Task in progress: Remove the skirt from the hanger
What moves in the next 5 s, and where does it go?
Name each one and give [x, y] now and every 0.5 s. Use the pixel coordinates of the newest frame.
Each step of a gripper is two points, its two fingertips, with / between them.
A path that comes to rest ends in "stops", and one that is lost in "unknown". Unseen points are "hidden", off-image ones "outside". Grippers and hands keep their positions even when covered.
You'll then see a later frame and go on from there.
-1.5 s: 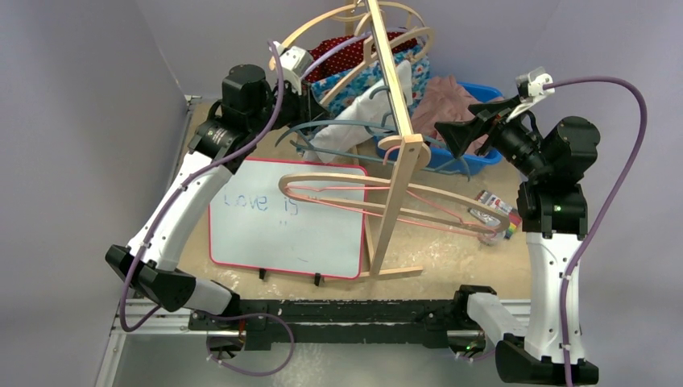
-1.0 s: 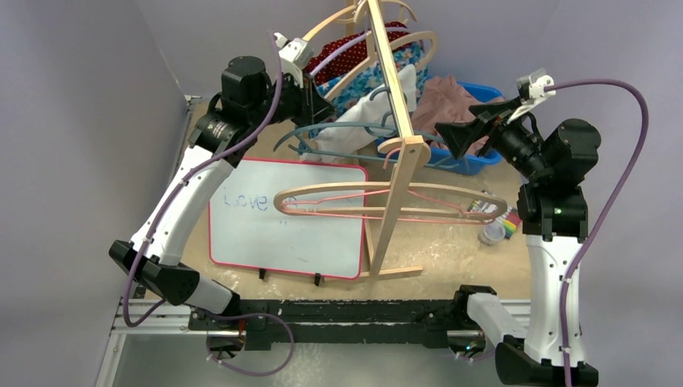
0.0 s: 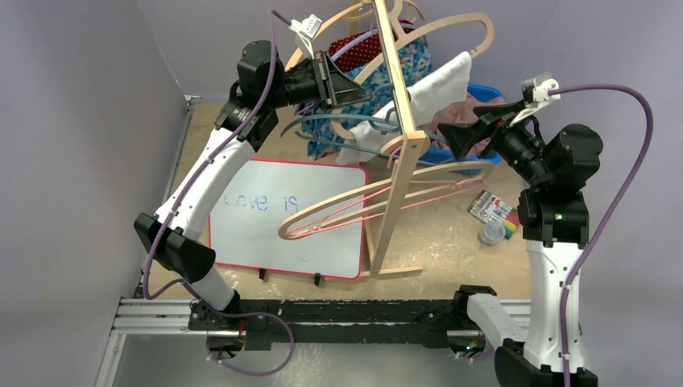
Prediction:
white skirt: [406, 109] [408, 114] [411, 119] [414, 124] [416, 124] [418, 126] [422, 124] [427, 121] [440, 115] [451, 111] [460, 101]
wooden hanger with large hook: [412, 75] [414, 78] [416, 82] [418, 85] [419, 88] [421, 91] [420, 91] [418, 90] [414, 87] [403, 84] [391, 78]
lilac plastic hanger: [359, 58] [361, 53] [363, 49] stops
robot's left gripper: [371, 94]/[372, 94] [389, 102]/[389, 102] [393, 108]/[393, 108] [387, 103]/[387, 103] [387, 104]/[387, 104] [387, 107]/[388, 107] [389, 108]/[389, 108] [386, 109]/[386, 109] [371, 110]/[372, 110] [363, 109]/[363, 109] [351, 106]/[352, 106]
robot's right gripper: [444, 123]/[475, 109] [446, 121]/[477, 108] [457, 112]/[491, 106] [481, 92]/[511, 100] [472, 102]/[493, 105] [463, 107]/[478, 105] [451, 109]/[461, 106] [458, 109]/[458, 109] [494, 113]/[494, 113] [506, 134]/[506, 134] [528, 115]/[528, 115]

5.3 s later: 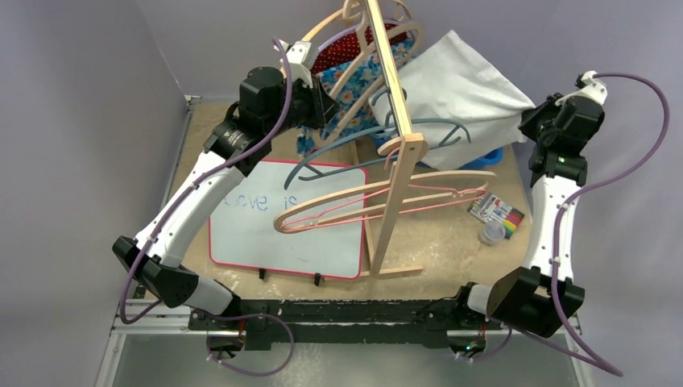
white skirt: [457, 101] [570, 115] [524, 109] [476, 103] [451, 107] [441, 114] [440, 125] stops
wooden hanger with large hook: [366, 77] [352, 66] [354, 77] [355, 89] [353, 93] [351, 99] [350, 107] [366, 111] [384, 111] [393, 107] [396, 106]
blue-grey plastic hanger: [377, 144] [372, 143] [374, 145] [376, 146] [372, 146] [370, 149] [369, 155] [370, 158] [372, 163] [375, 162] [376, 158]
robot's left gripper: [339, 104]/[340, 104] [334, 90]/[335, 91] [326, 112]/[327, 113] [322, 121]/[322, 122] [317, 127]/[318, 127] [316, 129]/[317, 129] [317, 133]/[317, 134] [329, 142]/[330, 142] [346, 136]/[346, 136] [353, 128]/[353, 128] [352, 132]/[352, 132]
robot's right gripper: [529, 115]/[529, 115] [538, 48]/[538, 48] [526, 14]/[526, 14] [479, 46]/[479, 46] [438, 50]/[438, 50] [445, 105]/[445, 105] [440, 131]/[441, 132] [459, 106]/[486, 115] [469, 108]/[499, 117] [477, 96]/[510, 104] [482, 93]/[517, 99]

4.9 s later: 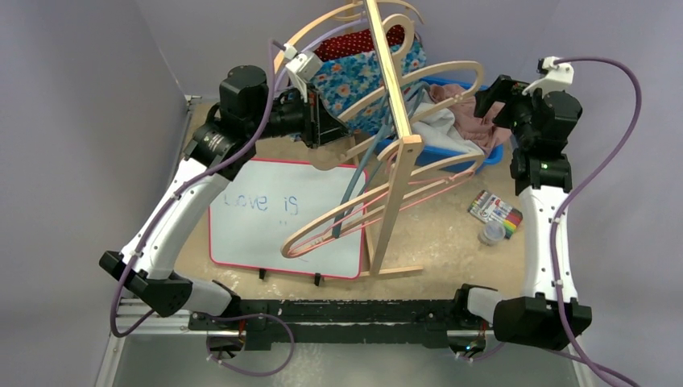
wooden hanger with large hook: [397, 105] [394, 111] [393, 113] [402, 107] [408, 104] [408, 104] [410, 102] [410, 101] [411, 101] [408, 100] [401, 100]
wooden clothes rack: [386, 139] [380, 139] [373, 138] [371, 137] [376, 137] [380, 137] [381, 138] [381, 138] [381, 138] [380, 136] [376, 133]
blue floral skirt: [363, 88] [359, 88] [354, 88] [350, 89] [352, 90] [355, 90] [354, 91] [354, 91] [354, 91] [347, 91] [330, 92]
lilac plastic hanger: [350, 45] [350, 44] [348, 42] [343, 42] [344, 43] [345, 44] [344, 45] [344, 45] [344, 45] [336, 45] [317, 44]
blue-grey plastic hanger: [377, 158] [375, 157] [375, 156] [371, 156] [374, 155] [375, 157] [370, 161] [369, 160] [368, 158] [362, 157] [358, 152]
pink wire hanger: [383, 208] [380, 208] [375, 205] [371, 202] [372, 202] [375, 204] [377, 206] [375, 208] [374, 209] [376, 206] [382, 198]
red polka-dot skirt: [352, 58] [351, 58] [348, 58] [344, 58] [346, 58] [349, 59] [348, 60] [348, 60] [348, 60] [339, 61] [318, 63]
robot's right gripper: [481, 94]/[515, 101] [483, 92]/[518, 98] [484, 92]/[520, 98] [485, 93]/[521, 99] [480, 143]/[511, 157] [434, 194]/[451, 209] [387, 232]/[402, 247] [383, 252]/[400, 266] [395, 264]/[414, 278] [399, 267]/[405, 274] [402, 252]/[404, 255]

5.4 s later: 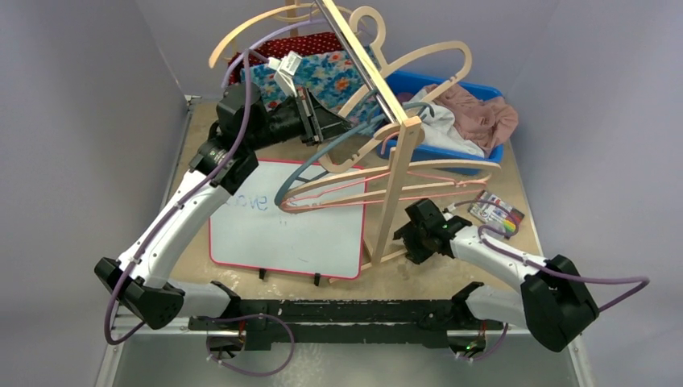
wooden hanger: [388, 184] [390, 187] [385, 188] [382, 189] [382, 191] [382, 190] [382, 190] [380, 191] stops
pink wire hanger: [387, 190] [394, 192] [387, 194] [382, 196] [381, 197] [382, 197] [382, 197] [380, 198] stops
robot's left gripper: [356, 126]/[356, 126] [355, 121]/[356, 121] [354, 121]/[354, 121] [356, 120]/[356, 119] [358, 120]/[358, 120] [358, 121]/[358, 121] [354, 122]/[355, 122] [342, 124]/[350, 122] [339, 120]/[344, 119] [337, 121]/[340, 121] [333, 129]/[336, 129]
robot's right gripper: [397, 239]/[408, 255] [426, 198]/[445, 220] [465, 189]/[484, 210] [478, 105]/[495, 114] [468, 80]/[472, 79] [460, 65]/[458, 67] [456, 61]/[456, 61] [454, 70]/[454, 70] [458, 70]/[458, 70] [456, 74]/[456, 74] [450, 74]/[450, 74]

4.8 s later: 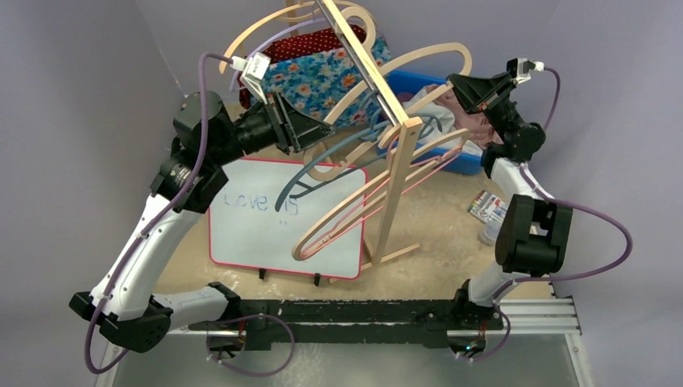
wooden hanger with large hook: [390, 102] [385, 102] [378, 107] [381, 107] [384, 110] [377, 124] [366, 130] [355, 136] [337, 120] [331, 111] [350, 116]
blue-grey plastic hanger: [359, 156] [359, 159] [343, 163] [351, 158] [355, 163] [357, 180] [347, 183] [337, 186] [358, 175] [351, 183] [360, 169]
wooden hanger: [381, 190] [370, 196] [358, 202] [372, 195] [361, 198] [375, 195] [368, 199] stops
pink wire hanger: [381, 198] [372, 203] [359, 209] [373, 202] [362, 206] [375, 201] [369, 205] stops
robot's left gripper: [333, 127]/[336, 128] [331, 130]/[335, 131] [330, 133]/[335, 134] [327, 136]/[334, 138] [322, 137]/[329, 140] [316, 143]/[321, 146] [301, 141]/[314, 146] [268, 100]/[298, 100] [234, 69]/[272, 70] [236, 49]/[264, 50] [264, 72]/[277, 73]
robot's right gripper: [451, 75]/[451, 75] [447, 72]/[446, 72] [437, 82]/[434, 83] [438, 82]/[435, 82] [436, 88]/[433, 86] [434, 84]/[430, 84] [432, 92]/[425, 91] [450, 95]/[467, 96] [455, 118]/[480, 116] [452, 123]/[477, 122] [451, 124]/[476, 122]

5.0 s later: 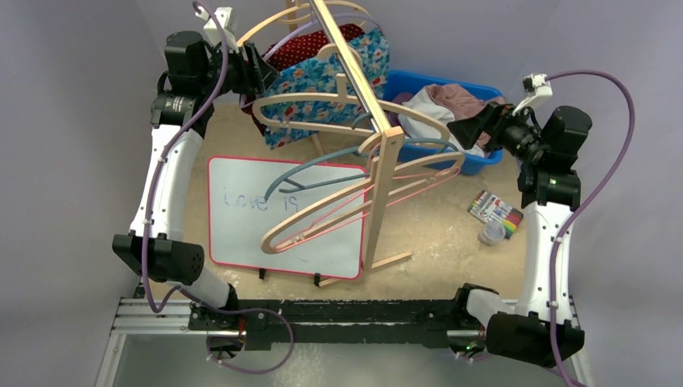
wooden hanger with large hook: [350, 115] [355, 119] [349, 115] [343, 117] [338, 118] stops
blue floral skirt: [322, 90] [317, 88] [318, 90] [328, 82] [339, 80] [350, 88] [355, 87] [358, 84] [359, 80] [349, 75] [346, 75]
lilac plastic hanger: [314, 44] [304, 46] [306, 46] [317, 40] [328, 39] [342, 45] [348, 45] [350, 42] [351, 38] [341, 33] [339, 33]
wooden hanger: [363, 199] [369, 190] [382, 193] [380, 193] [379, 193] [378, 193] [375, 193] [372, 192] [371, 192] [382, 193] [378, 193]
pink wire hanger: [365, 205] [371, 197] [381, 200] stops
robot's left gripper: [263, 71]/[278, 72] [280, 68]/[282, 69] [283, 62]/[285, 62] [292, 49]/[293, 49] [306, 47]/[307, 46] [320, 54]/[321, 54] [324, 61]/[325, 60] [326, 57]/[327, 56] [327, 52]/[328, 51] [329, 41]/[329, 40] [329, 42]/[329, 41]
robot's right gripper: [451, 124]/[476, 122] [451, 124]/[476, 122] [451, 124]/[475, 122] [452, 122]/[477, 121] [453, 119]/[477, 117] [450, 96]/[467, 100] [426, 84]/[440, 86] [392, 109]/[399, 114] [381, 111]/[388, 121] [372, 108]/[373, 116] [369, 115]/[370, 119]

